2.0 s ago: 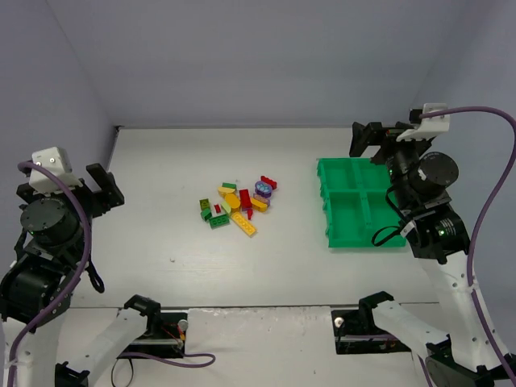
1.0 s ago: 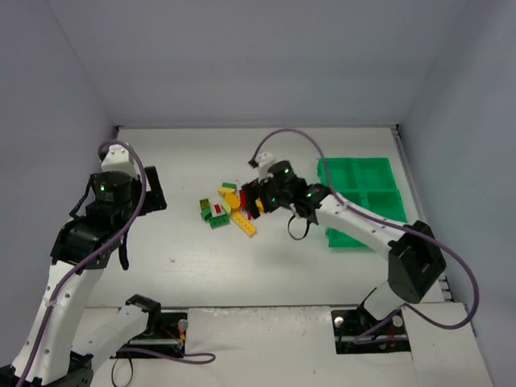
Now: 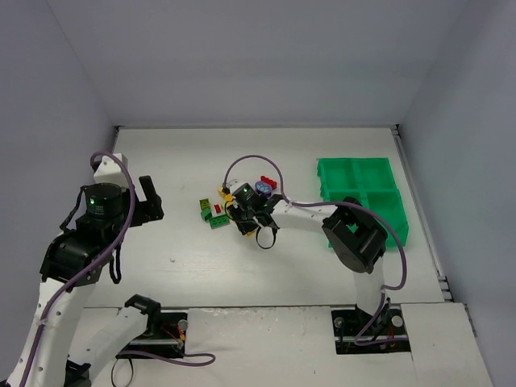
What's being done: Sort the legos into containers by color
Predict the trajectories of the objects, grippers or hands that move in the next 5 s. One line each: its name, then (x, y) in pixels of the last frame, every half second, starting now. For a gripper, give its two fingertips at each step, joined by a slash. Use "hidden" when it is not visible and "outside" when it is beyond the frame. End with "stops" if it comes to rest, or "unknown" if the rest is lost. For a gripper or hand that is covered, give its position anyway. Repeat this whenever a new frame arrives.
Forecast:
long flat yellow lego: (244, 223) (293, 155) (333, 170) (329, 180) stops
green rectangular lego: (219, 221) (219, 221) (219, 221) (219, 221) (219, 221) (219, 221) (219, 221) (219, 221) (215, 224) (209, 228) (209, 228)
robot's left gripper: (130, 203)/(160, 199) (138, 199)/(167, 196) (142, 201)/(171, 198) (141, 201)/(170, 198) (148, 199)/(176, 197) (153, 201)/(180, 199) (153, 206)/(180, 203) (151, 213)/(178, 210) (151, 213)/(179, 210) (157, 216)/(183, 213) (158, 215)/(185, 211)
robot's right gripper: (240, 228)/(244, 225) (289, 166)/(295, 164) (329, 167)/(335, 167) (327, 170)/(339, 169) (307, 161)/(315, 159) (264, 186)/(271, 182) (228, 195)/(237, 188) (221, 202)/(231, 194) (226, 203)/(228, 201) (232, 221)/(237, 218) (221, 211)/(233, 201)

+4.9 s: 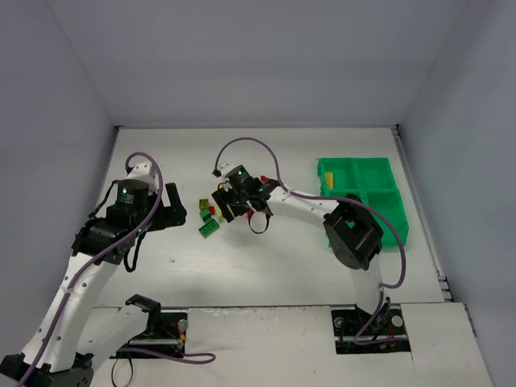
yellow oval lego: (227, 209) (227, 209) (227, 209) (227, 208) (229, 201) (239, 180) (246, 171) (248, 170) (247, 174) (246, 179) (244, 180)
pale lime curved lego: (218, 212) (218, 212) (218, 212) (218, 212) (221, 206) (230, 188) (238, 179) (239, 179) (239, 183) (238, 189) (236, 190)
robot's left gripper: (159, 215)/(185, 212) (158, 216)/(184, 212) (157, 216)/(184, 212) (158, 216)/(184, 212) (161, 218)/(187, 214) (192, 206)/(213, 200) (222, 184)/(236, 176) (227, 179)/(238, 173) (222, 178)/(235, 173) (227, 180)/(238, 178) (233, 184)/(242, 183)
robot's right gripper: (224, 215)/(237, 206) (224, 211)/(235, 200) (224, 214)/(234, 201) (224, 216)/(232, 204) (227, 213)/(231, 206) (236, 191)/(243, 183) (244, 187)/(252, 179) (245, 186)/(252, 178) (245, 188)/(253, 180) (244, 197)/(251, 189) (243, 197)/(249, 189)

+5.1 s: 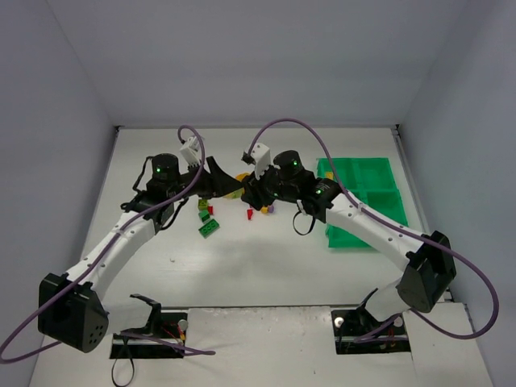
yellow oval lego: (244, 180) (245, 182) (263, 180) (309, 167) (330, 166) (336, 170) hidden hidden hidden (338, 171) (338, 171)
pale lime curved lego: (235, 190) (236, 191) (234, 193) (226, 200) (220, 208) (220, 206) (226, 193) (236, 180) (241, 177) (245, 174) (246, 174)
robot's left gripper: (234, 184)/(242, 184) (237, 186)/(240, 186) (234, 190)/(237, 190) (226, 196)/(230, 196) (218, 203)/(222, 203) (218, 203)/(222, 203) (222, 194)/(225, 194) (236, 178)/(239, 176) (244, 174)/(247, 172) stops
robot's right gripper: (242, 197)/(249, 189) (245, 197)/(252, 189) (263, 192)/(270, 185) (308, 167)/(317, 165) (324, 171)/(333, 172) (326, 171)/(342, 173) (310, 165)/(324, 165) (253, 186)/(266, 175) (240, 188)/(253, 177) (243, 180)/(249, 176) (245, 179)/(249, 176)

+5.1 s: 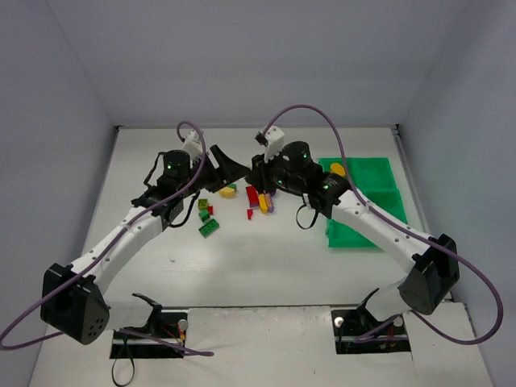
pale lime curved lego: (247, 174) (304, 158) (363, 174) (370, 182) (373, 185) (373, 185) (373, 185) (373, 185) (373, 185) hidden (373, 185)
robot's left gripper: (240, 176)/(250, 171) (211, 182)/(227, 176) (187, 198)/(207, 194) (185, 202)/(205, 198) (180, 206)/(201, 202) (161, 206)/(184, 202) (149, 212)/(173, 207) (148, 213)/(173, 208) (152, 212)/(176, 207) (159, 209)/(182, 205) (162, 208)/(185, 204)
robot's right gripper: (247, 178)/(251, 175) (304, 163)/(308, 162) (364, 171)/(368, 172) (365, 168)/(377, 174) (316, 154)/(328, 155) (224, 212)/(246, 198) (193, 232)/(214, 217) (194, 232)/(214, 219) (211, 231)/(225, 222) (318, 151)/(334, 151) (369, 163)/(384, 167)

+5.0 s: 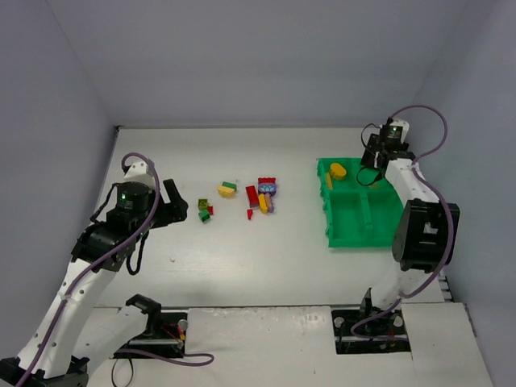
small green square lego: (204, 216) (204, 216) (204, 216) (204, 216) hidden hidden hidden hidden hidden hidden (382, 183)
robot's left gripper: (162, 208)/(185, 204) (163, 208)/(186, 204) (162, 208)/(185, 203) (155, 211)/(179, 206) (150, 216)/(175, 211) (149, 217)/(173, 213) (149, 217)/(173, 212) (159, 209)/(183, 205) stops
robot's right gripper: (368, 161)/(383, 166) (362, 165)/(385, 172) (293, 162)/(307, 161) (206, 207)/(222, 195) (192, 220)/(207, 208) (196, 220)/(205, 213) (207, 212)/(213, 208) (323, 156)/(330, 155) (372, 171)/(379, 173) (351, 158)/(371, 161) (254, 171)/(269, 162)

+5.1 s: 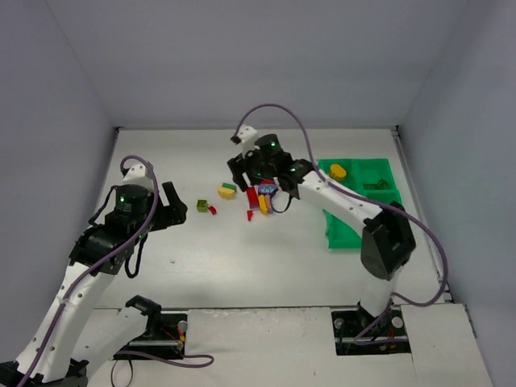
lime square lego: (202, 205) (202, 205) (202, 205) hidden hidden hidden hidden (369, 169) stops
yellow and green lego stack: (227, 190) (227, 190) hidden (227, 190) (227, 190) (227, 190) (227, 190) (227, 190) (227, 190) (228, 192) (233, 203)
robot's left gripper: (161, 210)/(184, 206) (151, 219)/(175, 215) (146, 224)/(171, 219) (151, 221)/(175, 216) (162, 214)/(185, 209) (171, 211)/(193, 206) (172, 213)/(194, 208) (171, 214)/(194, 209) (161, 227)/(184, 221) (163, 230)/(185, 223) (175, 228)/(196, 221)
robot's right gripper: (234, 178)/(248, 166) (194, 205)/(205, 188) (195, 212)/(202, 201) (202, 195)/(206, 190) (338, 151)/(345, 151) (378, 167)/(385, 169) (363, 167)/(379, 171) (259, 155)/(271, 148) (224, 181)/(235, 172) (223, 197)/(228, 192) (231, 220)/(238, 216)

